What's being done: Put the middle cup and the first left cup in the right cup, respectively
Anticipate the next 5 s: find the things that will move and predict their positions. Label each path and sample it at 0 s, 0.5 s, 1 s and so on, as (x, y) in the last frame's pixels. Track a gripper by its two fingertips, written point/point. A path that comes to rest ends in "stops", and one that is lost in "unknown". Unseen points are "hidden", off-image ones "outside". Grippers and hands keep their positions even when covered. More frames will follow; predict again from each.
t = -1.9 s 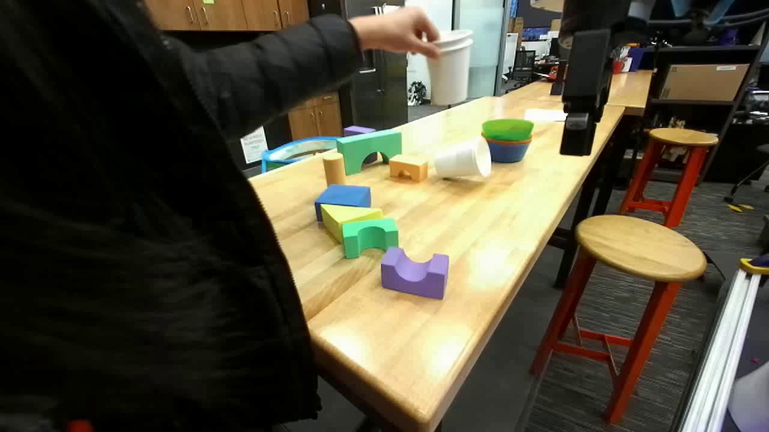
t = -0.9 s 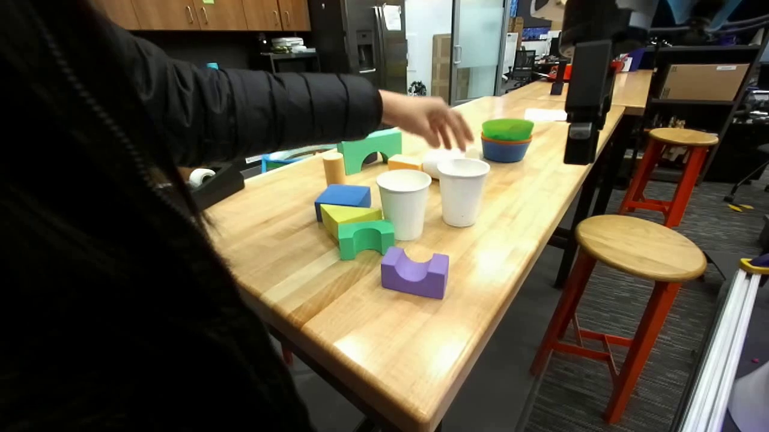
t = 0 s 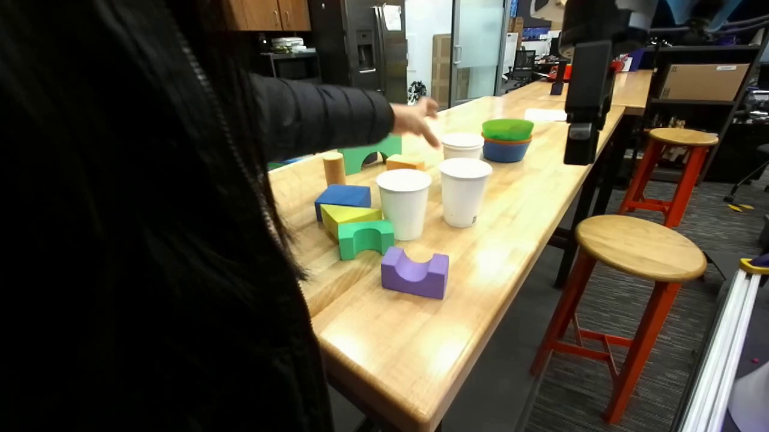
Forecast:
gripper: (583, 166)/(576, 168) (582, 166)/(576, 168) (582, 166)/(576, 168) (582, 166)/(576, 168) (582, 166)/(576, 168) (582, 166)/(576, 168) (582, 166)/(576, 168) (582, 165)/(576, 167) (547, 139)/(533, 145) (506, 108)/(481, 124) (493, 116)/(465, 140)

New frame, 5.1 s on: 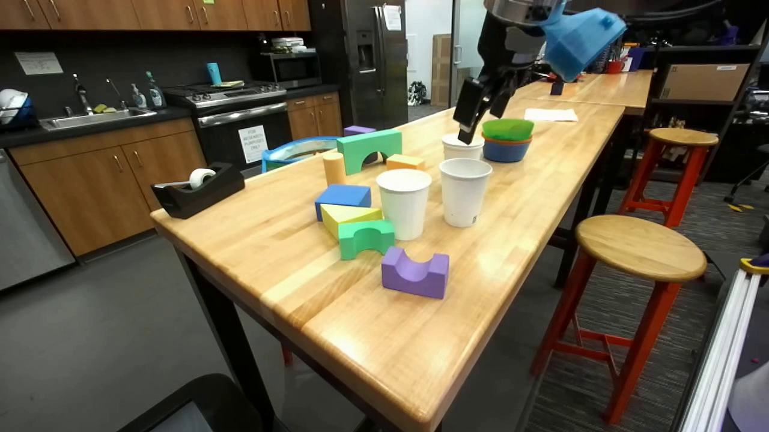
white paper cup: (464, 192) (464, 192) (464, 192) (465, 192) (480, 186) (484, 175) (496, 146) (496, 91) (496, 82) (495, 73) (490, 70)
gripper: (493, 117)/(465, 141) (491, 128)/(463, 155) (494, 136)/(466, 163) (502, 156)/(476, 180) (498, 175)/(488, 185) (492, 169)/(491, 170) (504, 142)/(504, 142) (502, 81)/(502, 81) (498, 47)/(498, 48) (507, 52)/(506, 52) (498, 71)/(497, 71)

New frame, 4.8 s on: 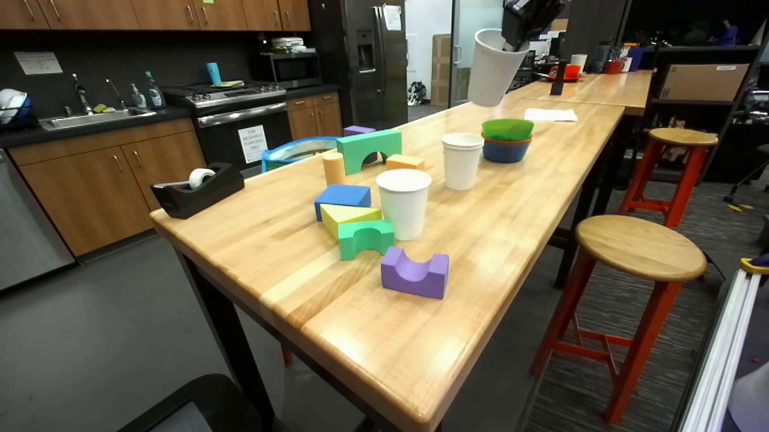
white paper cup: (495, 67) (483, 74) (470, 84) (466, 96) (465, 107) (466, 118) (468, 129) (470, 140) (472, 151) stops
gripper: (502, 67)/(501, 67) (490, 74)/(489, 74) (476, 85)/(476, 85) (472, 96)/(472, 96) (473, 111)/(473, 111) (474, 119)/(473, 119) (474, 128)/(473, 128) (472, 136)/(471, 136) (478, 134)/(464, 137) (482, 124)/(458, 128) (486, 119)/(467, 134)

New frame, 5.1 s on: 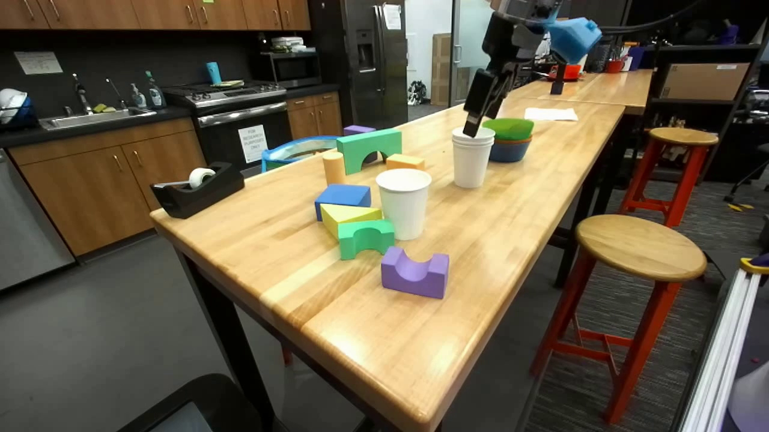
gripper: (488, 120)/(469, 137) (475, 104)/(462, 133) (467, 118)/(459, 146) (457, 157)/(466, 175) (430, 146)/(436, 162) (408, 145)/(398, 164) (406, 150)/(391, 167) (415, 154)/(397, 168) (421, 158)/(402, 171) (424, 171)/(409, 184) (419, 184)/(415, 189)

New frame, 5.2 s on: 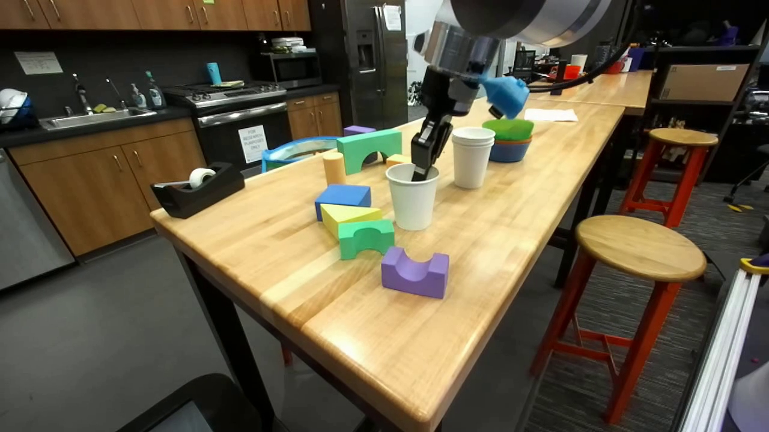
white paper cup: (412, 196) (409, 174) (421, 118) (435, 64) (458, 72) (472, 85) (476, 104) (478, 117) (477, 126) (476, 136) (475, 151)
gripper: (418, 185)/(417, 186) (414, 166)/(413, 167) (414, 99)/(413, 99) (443, 54)/(442, 55) (470, 57)/(469, 58) (478, 81)/(477, 81) (483, 97)/(482, 97) (485, 110)/(484, 110) (484, 119)/(483, 119) (481, 127)/(480, 127) (484, 124)/(471, 126)

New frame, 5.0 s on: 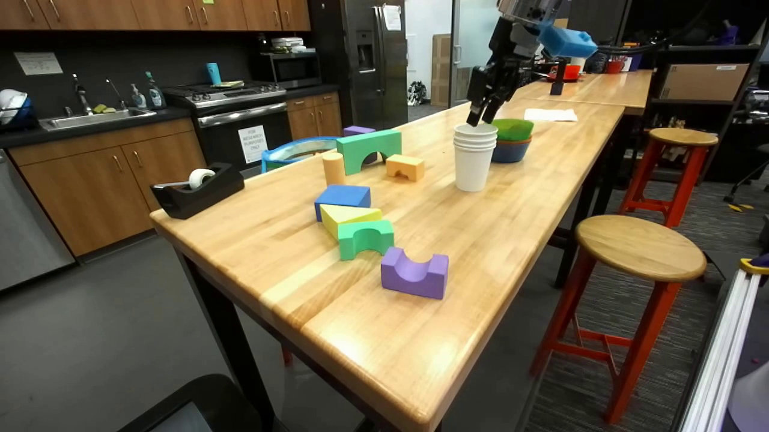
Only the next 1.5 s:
gripper: (484, 124)/(471, 126) (473, 112)/(454, 117) (462, 118)/(453, 132) (454, 117)/(450, 135)

